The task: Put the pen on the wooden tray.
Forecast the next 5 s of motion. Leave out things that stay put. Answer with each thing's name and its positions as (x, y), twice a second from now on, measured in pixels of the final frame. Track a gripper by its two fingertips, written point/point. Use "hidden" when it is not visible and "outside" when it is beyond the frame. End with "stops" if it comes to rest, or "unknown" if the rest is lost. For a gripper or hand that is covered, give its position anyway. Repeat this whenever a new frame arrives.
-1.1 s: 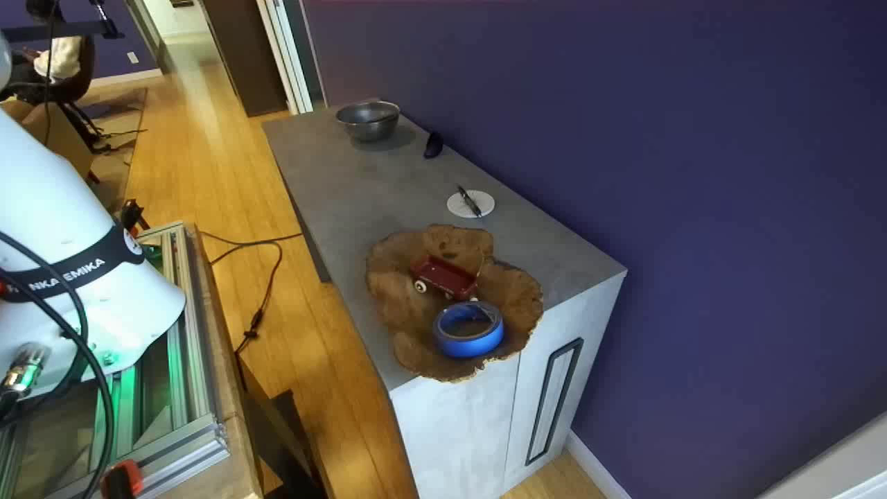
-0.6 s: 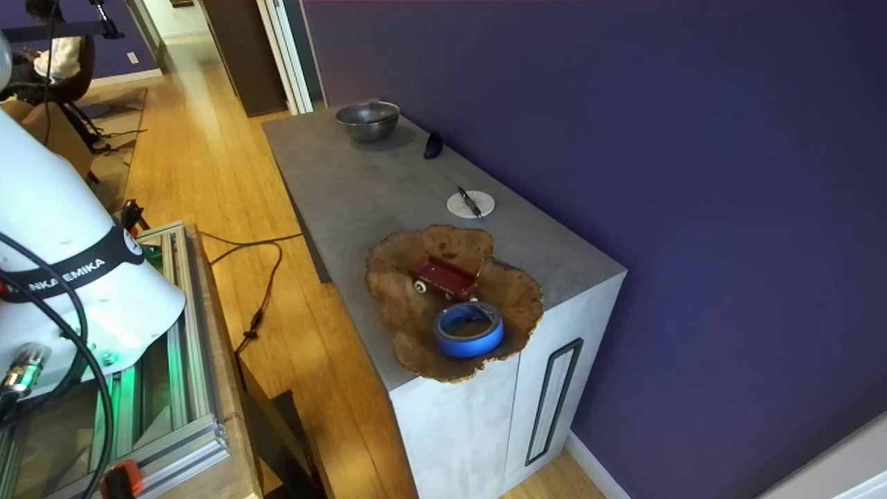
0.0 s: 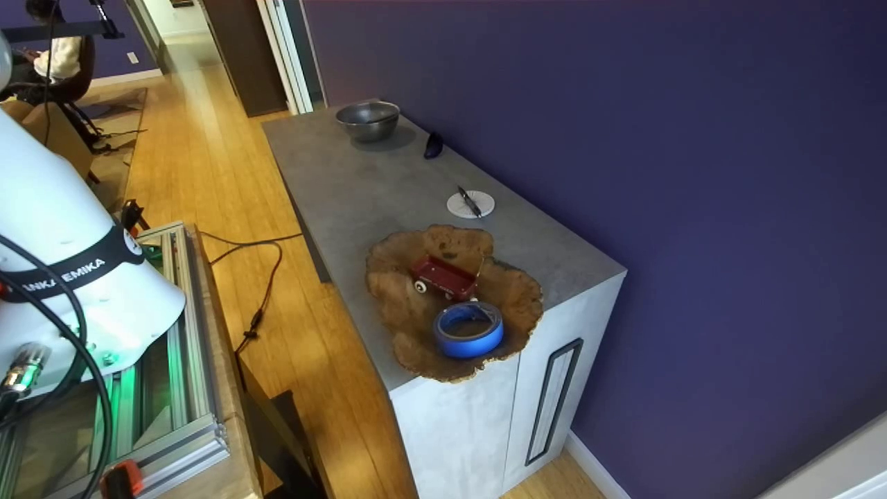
gripper: outside outside (387, 23)/(350, 13) (413, 142)/(378, 131) (424, 161)/(389, 150) (447, 182)/(410, 174) (460, 190)/(423, 182) (478, 202)/(441, 196) (485, 204)/(458, 199) (480, 202)/(473, 201) (464, 202)/(459, 201)

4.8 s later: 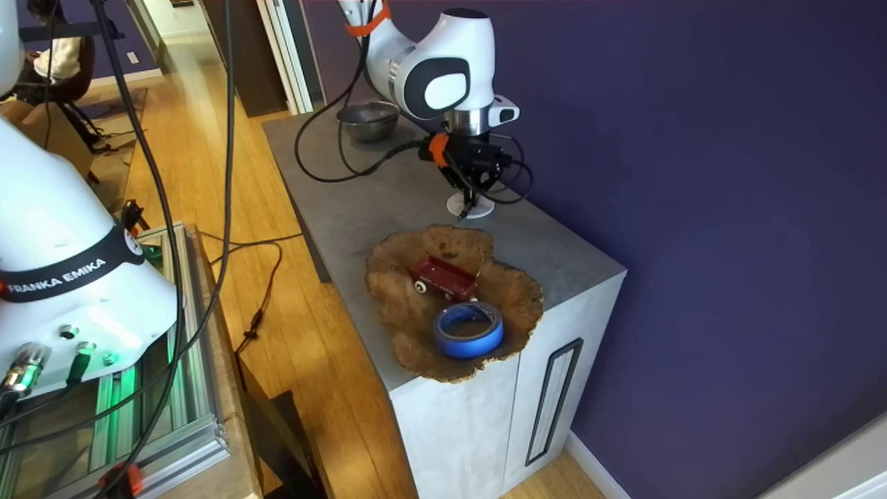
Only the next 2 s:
dark pen: (468, 204) (434, 192) (423, 196) (426, 216) (414, 232)
gripper: (475, 204)/(470, 203) (441, 190)/(435, 189) (429, 191)/(423, 190) (440, 216)/(434, 214) (426, 226)/(421, 222)

